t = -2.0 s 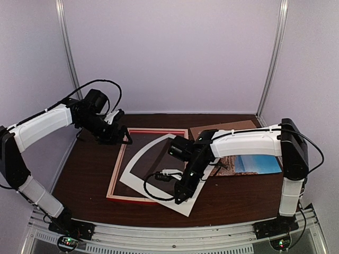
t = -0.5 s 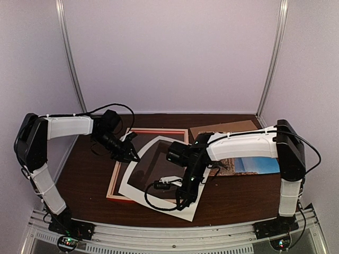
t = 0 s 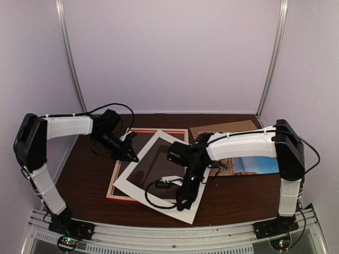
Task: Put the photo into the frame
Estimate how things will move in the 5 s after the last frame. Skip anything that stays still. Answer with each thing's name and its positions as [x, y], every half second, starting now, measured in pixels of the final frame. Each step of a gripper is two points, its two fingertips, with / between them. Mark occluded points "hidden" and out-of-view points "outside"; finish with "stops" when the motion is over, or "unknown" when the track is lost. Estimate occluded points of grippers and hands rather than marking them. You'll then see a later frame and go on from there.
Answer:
white mat border: [167, 174] [160, 168] [151, 159] [148, 158] [149, 159] [150, 160] [151, 161] stops
robot's left gripper: [138, 161]/[138, 161] [132, 154]/[132, 154] [121, 150]/[121, 150] [118, 153]/[118, 153] [120, 155]/[120, 155] [124, 157]/[124, 157] [122, 159]/[126, 157] [114, 162]/[124, 159] [111, 151]/[127, 153] [109, 148]/[128, 151] [110, 148]/[129, 152]
robot's right gripper: [180, 210]/[181, 207] [180, 200]/[186, 192] [186, 178]/[195, 173] [193, 169]/[203, 165] [195, 168]/[205, 165] [196, 168]/[206, 165] [196, 169]/[207, 166] [199, 169]/[209, 166] [224, 155]/[240, 153] [254, 142]/[271, 148] [267, 148]/[281, 155]

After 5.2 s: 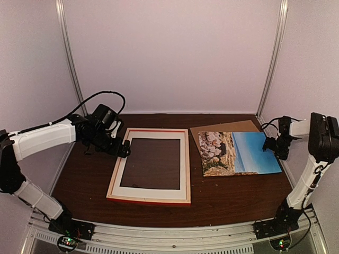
red-edged wooden picture frame: [153, 165] [153, 165] [152, 165] [149, 165] [144, 165] [143, 165] [143, 165] stops
white mat border: [153, 163] [153, 163] [152, 163] [150, 163] [145, 164] [144, 164] [144, 164] [141, 163] stops
seaside photo with white back: [237, 153] [237, 153] [232, 153] [225, 153] [221, 154] [219, 154] [220, 154] [218, 155] [221, 148] [218, 136] [210, 122]
robot's left gripper: [111, 149]/[129, 153] [111, 149]/[130, 153] [111, 150]/[130, 153] [113, 150]/[131, 154] [114, 150]/[132, 154] [115, 149]/[133, 152] [115, 149]/[133, 153] [115, 150]/[133, 153] [115, 149]/[133, 152] [128, 141]/[145, 146] [173, 134]/[187, 153]
robot's right gripper: [264, 150]/[279, 157] [262, 147]/[275, 155] [258, 147]/[268, 156] [257, 152]/[264, 159] [256, 154]/[259, 159] [255, 153]/[257, 155] [256, 156]/[259, 159] [255, 160]/[256, 160] [260, 139]/[260, 139] [243, 115]/[244, 115] [232, 94]/[232, 94]

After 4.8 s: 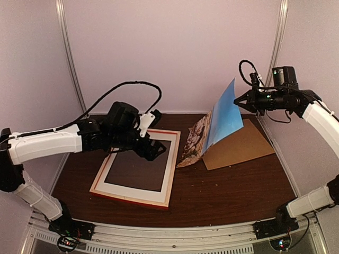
seaside photo with white back: [211, 129] [210, 121] [210, 120] [209, 119] [208, 115] [197, 102] [175, 102] [151, 124] [142, 158] [138, 161] [139, 158]
robot's left gripper: [149, 137]/[165, 149] [189, 133]/[201, 155] [202, 128]/[210, 141] [207, 127]/[209, 130] [206, 127]/[206, 127] [179, 101]/[179, 101] [154, 97]/[154, 97] [123, 115]/[123, 115] [126, 137]/[126, 137] [122, 141]/[122, 141] [123, 139]/[123, 139]
robot's right gripper: [234, 102]/[234, 102] [231, 90]/[231, 91] [230, 90]/[230, 90] [230, 89]/[230, 89] [228, 86]/[232, 92] [238, 67]/[246, 81] [240, 77]/[249, 88] [234, 95]/[244, 105] [228, 104]/[238, 114] [225, 108]/[234, 118] [223, 111]/[232, 121]

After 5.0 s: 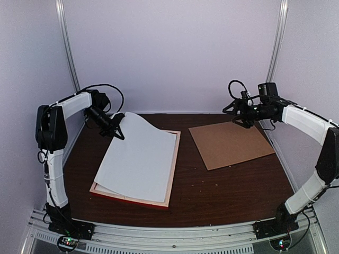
seaside photo with white back: [139, 158] [139, 158] [139, 160] [139, 162] [140, 163] [140, 163] [142, 165] stops
robot's left gripper: [123, 139]/[123, 139] [125, 139]/[125, 139] [122, 142]/[126, 140] [114, 145]/[122, 143] [106, 143]/[115, 143] [102, 154]/[111, 154] [107, 163]/[117, 162] [113, 147]/[124, 146] [132, 141]/[143, 142] [134, 144]/[145, 145] [133, 146]/[144, 147]
robot's right gripper: [223, 111]/[232, 120] [223, 112]/[231, 122] [222, 114]/[231, 123] [221, 118]/[230, 127] [219, 122]/[228, 131] [218, 135]/[229, 141] [223, 138]/[236, 145] [241, 151]/[254, 157] [238, 145]/[250, 151] [212, 143]/[225, 145] [219, 165]/[230, 163]

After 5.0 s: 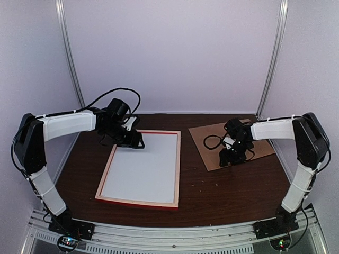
red-edged wooden picture frame: [143, 167] [143, 167] [143, 167] [143, 167] [143, 167] [143, 167] [143, 167] [143, 167] [141, 166] [135, 166] [130, 165]
seaside photo with white back: [144, 166] [144, 166] [144, 166] [144, 166] [144, 166] [144, 166] [144, 166] [144, 166] [141, 166] [136, 165] [131, 164]
brown backing board: [229, 143] [229, 143] [229, 143] [229, 143] [228, 144] [222, 147] [221, 148] [220, 150] [216, 149] [212, 149] [210, 148]
robot's left gripper: [133, 146]/[144, 147] [129, 144]/[142, 146] [122, 142]/[138, 144] [123, 143]/[139, 145] [124, 147]/[140, 149] [127, 147]/[143, 149] [131, 148]/[146, 150] [132, 150]/[147, 152] [134, 153]/[148, 156] [144, 160]/[159, 163] [151, 164]/[165, 167]
robot's right gripper: [221, 166]/[231, 165] [213, 138]/[227, 136] [225, 120]/[242, 121] [249, 125]/[263, 131] [247, 125]/[259, 132] [249, 139]/[260, 146] [251, 150]/[262, 157] [254, 155]/[265, 163] [252, 155]/[260, 163] [250, 158]/[255, 165] [249, 156]/[252, 163]

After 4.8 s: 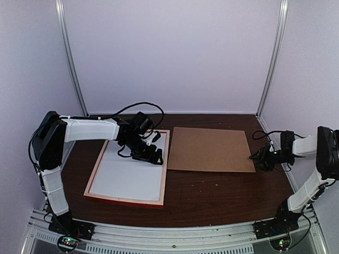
brown backing board: [210, 149] [209, 147] [208, 145] [207, 142] [206, 139] [205, 136] [206, 132] [213, 124] stops
robot's left gripper: [148, 161]/[162, 164] [153, 164]/[167, 167] [159, 164]/[172, 167] [159, 164]/[172, 167] [159, 164]/[172, 167] [159, 164]/[172, 167] [160, 163]/[174, 166] [162, 160]/[176, 166] [196, 143]/[206, 163] [207, 133]/[215, 150] [208, 131]/[212, 140]
robot's right gripper: [249, 157]/[254, 164] [249, 153]/[252, 159] [250, 147]/[252, 153] [249, 140]/[251, 146] [248, 136]/[250, 141] [246, 130]/[248, 134] [243, 130]/[244, 132] [251, 120]/[251, 120] [252, 116]/[252, 116] [254, 111]/[254, 112] [252, 114]/[252, 115]

